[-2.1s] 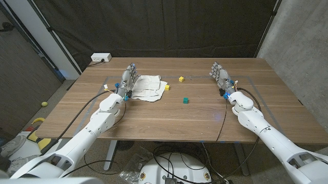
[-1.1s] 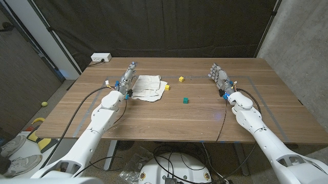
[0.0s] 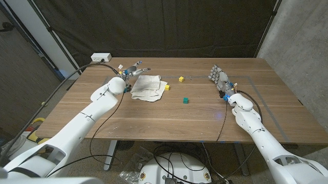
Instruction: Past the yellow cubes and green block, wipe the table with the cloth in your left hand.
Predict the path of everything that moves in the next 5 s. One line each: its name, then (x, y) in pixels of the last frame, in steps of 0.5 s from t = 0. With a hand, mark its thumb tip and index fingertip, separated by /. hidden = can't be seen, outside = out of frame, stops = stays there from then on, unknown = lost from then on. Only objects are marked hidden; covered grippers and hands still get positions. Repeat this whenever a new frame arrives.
white cloth: (149, 88) (149, 88) (149, 88) (149, 88) (149, 88) (149, 88) (151, 89) (150, 89) (148, 90) (151, 91) (154, 94)
left robot hand: (150, 69)/(141, 61) (152, 75)/(142, 62) (151, 79)/(144, 65) (151, 83)/(146, 69) (152, 86)/(149, 72) (155, 89)/(153, 76) (156, 88)/(155, 79) (154, 87)/(153, 81) (152, 88)/(152, 82) (154, 88)/(154, 82) (157, 90)/(158, 84)

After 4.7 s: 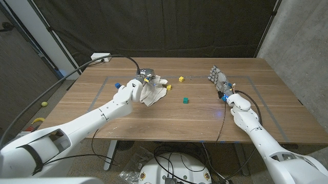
white cloth: (152, 91) (155, 96) (158, 103) (160, 111) (160, 119) (158, 123) (155, 123) (142, 123) (123, 124) (122, 123) (143, 122)
left robot hand: (156, 87)/(156, 82) (158, 91)/(159, 86) (162, 98)/(163, 92) (164, 106)/(166, 99) (165, 113)/(167, 106) (163, 118)/(167, 110) (158, 117)/(162, 110) (145, 117)/(148, 110) (126, 117)/(129, 111) (127, 115)/(129, 108) (147, 115)/(150, 108)
right robot hand: (217, 70)/(214, 65) (216, 68)/(213, 65) (215, 69)/(212, 65) (215, 69)/(212, 66) (214, 70)/(211, 67) (213, 71)/(210, 67) (212, 72)/(209, 67) (210, 71)/(207, 67) stops

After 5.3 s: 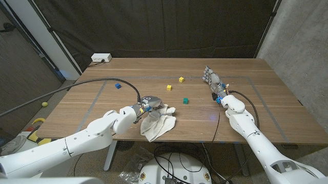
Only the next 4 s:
white cloth: (157, 123) (160, 125) (148, 120) (135, 115) (123, 114) (121, 114) (124, 112) stops
left robot hand: (159, 116)/(163, 108) (162, 118)/(166, 110) (150, 113)/(153, 106) (138, 108)/(139, 101) (126, 108)/(127, 101) (125, 107)/(125, 100) (131, 106)/(129, 95) (141, 92)/(133, 79) (139, 78)/(130, 66)

